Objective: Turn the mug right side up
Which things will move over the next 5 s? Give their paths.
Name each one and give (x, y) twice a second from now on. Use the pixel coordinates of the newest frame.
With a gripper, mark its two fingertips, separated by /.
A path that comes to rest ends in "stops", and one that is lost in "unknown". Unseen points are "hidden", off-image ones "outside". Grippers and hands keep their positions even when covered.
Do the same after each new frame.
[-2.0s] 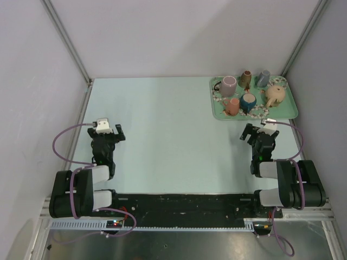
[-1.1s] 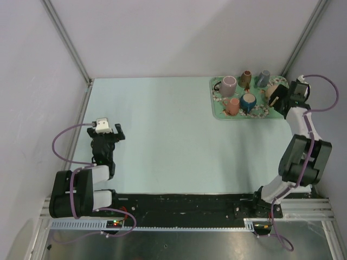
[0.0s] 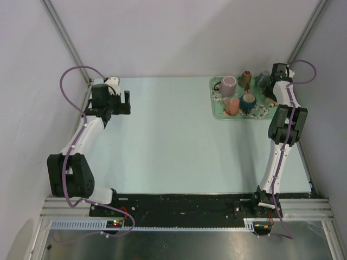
round beige mug: hidden hidden hidden (248, 59) (186, 67) (157, 79) (153, 94) (130, 121) (130, 126) (130, 124) (129, 123)
robot's left gripper: (112, 106)/(130, 107) (113, 107)/(131, 108) (117, 100)/(133, 102) (141, 83)/(154, 85) (149, 73)/(158, 74) (155, 73)/(157, 72) (158, 91)/(158, 91) (138, 121)/(139, 121) (139, 129)/(140, 129) (134, 121)/(142, 125) (134, 109)/(143, 114)
robot's right gripper: (268, 97)/(274, 100) (270, 105)/(271, 105) (272, 102)/(274, 103) (220, 73)/(222, 73) (162, 94)/(164, 93) (153, 91)/(154, 91) (152, 109)/(160, 112) (210, 103)/(227, 107) (245, 108)/(259, 111) (245, 108)/(253, 109) (249, 109)/(250, 109)

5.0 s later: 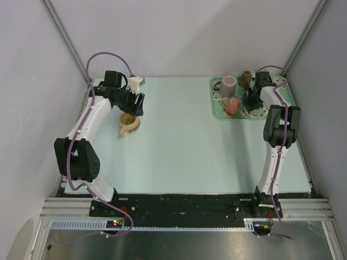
dark blue mug: (250, 99) (262, 79) (200, 63) (161, 66) (154, 70) (155, 106) (157, 135) (155, 140) stops
small salmon mug: (232, 107) (232, 107) (232, 107) hidden hidden (232, 107) (232, 107) (232, 107) (232, 108) (234, 107) (226, 94)
robot's left gripper: (134, 109)/(143, 114) (138, 101)/(149, 107) (148, 69)/(159, 74) (155, 67)/(161, 69) (159, 71)/(159, 71) (160, 107)/(160, 107) (162, 141)/(162, 141) (156, 143)/(159, 150) (158, 126)/(163, 136) (154, 127)/(160, 137) (159, 107)/(169, 117)
robot's right gripper: (249, 109)/(251, 109) (260, 92)/(262, 92) (194, 79)/(196, 79) (157, 84)/(157, 84) (149, 86)/(150, 86) (187, 95)/(201, 99) (223, 90)/(241, 89) (221, 101)/(235, 92) (224, 107)/(230, 100) (228, 105)/(229, 104) (231, 83)/(233, 82)

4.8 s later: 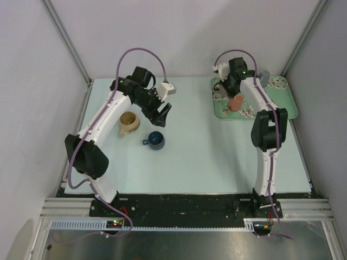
small salmon mug: (235, 102) (208, 78) (189, 77) (171, 83) (159, 101) (156, 113) stops
robot's left gripper: (157, 115)/(165, 125) (167, 84)/(176, 93) (174, 78)/(179, 85) (177, 87)/(177, 88) (159, 107)/(160, 108) (159, 119)/(160, 119) (159, 119)/(162, 122) (154, 107)/(164, 116) (150, 100)/(161, 109) (150, 98)/(161, 107) (145, 93)/(157, 102)
robot's right gripper: (230, 95)/(231, 94) (209, 66)/(211, 65) (183, 63)/(184, 62) (173, 71)/(180, 68) (199, 89)/(216, 91) (206, 98)/(224, 101) (216, 97)/(234, 100) (232, 85)/(248, 88) (245, 84)/(254, 84) (245, 84)/(250, 83) (245, 88)/(250, 86)

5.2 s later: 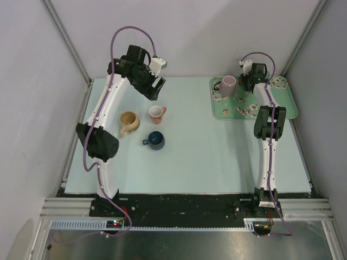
brown patterned mug: (245, 81) (247, 79) (251, 75) (245, 48) (202, 56) (181, 62) (171, 68) (145, 108) (127, 139) (126, 143) (126, 143)
robot's left gripper: (145, 89)/(156, 99) (144, 88)/(156, 98) (145, 88)/(156, 98) (151, 73)/(165, 84) (165, 61)/(174, 71) (172, 59)/(177, 66) (175, 68)/(175, 68) (146, 108)/(146, 108) (129, 150)/(129, 150) (130, 148)/(131, 149) (126, 135)/(136, 144)
robot's right gripper: (247, 87)/(251, 86) (247, 85)/(248, 84) (253, 80)/(253, 80) (251, 53)/(252, 53) (195, 69)/(195, 69) (176, 77)/(177, 76) (165, 79)/(166, 77) (182, 98)/(197, 96) (191, 103)/(209, 100) (195, 103)/(213, 100) (222, 87)/(241, 90)

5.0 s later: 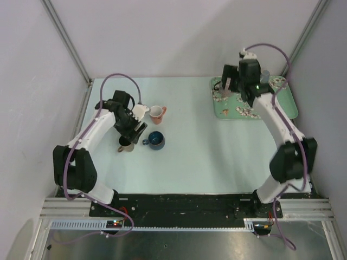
large mauve mug with black handle: (227, 87) (227, 87) (227, 87) hidden (249, 93) (255, 95) (259, 96) (259, 96) (259, 97) (260, 97) hidden
robot's left gripper: (126, 133)/(136, 142) (129, 130)/(141, 138) (129, 131)/(140, 138) (128, 131)/(140, 138) (129, 132)/(140, 139) (129, 130)/(141, 137) (130, 130)/(141, 137) (130, 130)/(142, 137) (131, 130)/(142, 137) (132, 129)/(143, 136) (130, 125)/(141, 132)
robot's right gripper: (222, 83)/(241, 86) (219, 79)/(236, 78) (226, 85)/(240, 81) (244, 94)/(259, 87) (234, 82)/(249, 73) (231, 95)/(244, 86) (240, 108)/(251, 98) (246, 88)/(263, 89) (250, 99)/(261, 106) (255, 97)/(262, 104) (256, 105)/(258, 106)

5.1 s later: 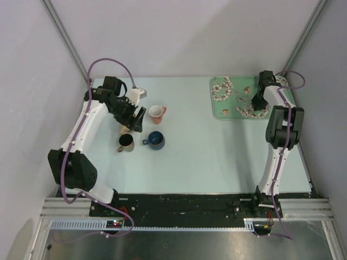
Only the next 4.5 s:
large mauve mug with black handle: hidden (248, 75) (209, 58) (177, 51) (169, 57) (153, 94) (139, 147) (139, 159) stops
robot's left gripper: (130, 123)/(141, 131) (137, 107)/(148, 114) (155, 70)/(165, 77) (165, 54)/(170, 59) (170, 55)/(170, 55) (160, 95)/(160, 95) (142, 167)/(142, 167) (139, 168)/(140, 169) (140, 150)/(143, 165) (139, 122)/(149, 135)
robot's right gripper: (255, 108)/(257, 109) (248, 91)/(249, 92) (198, 73)/(200, 74) (171, 71)/(172, 70) (162, 69)/(162, 69) (189, 88)/(203, 91) (221, 93)/(240, 97) (241, 91)/(260, 97) (255, 80)/(270, 87) (257, 82)/(271, 85)

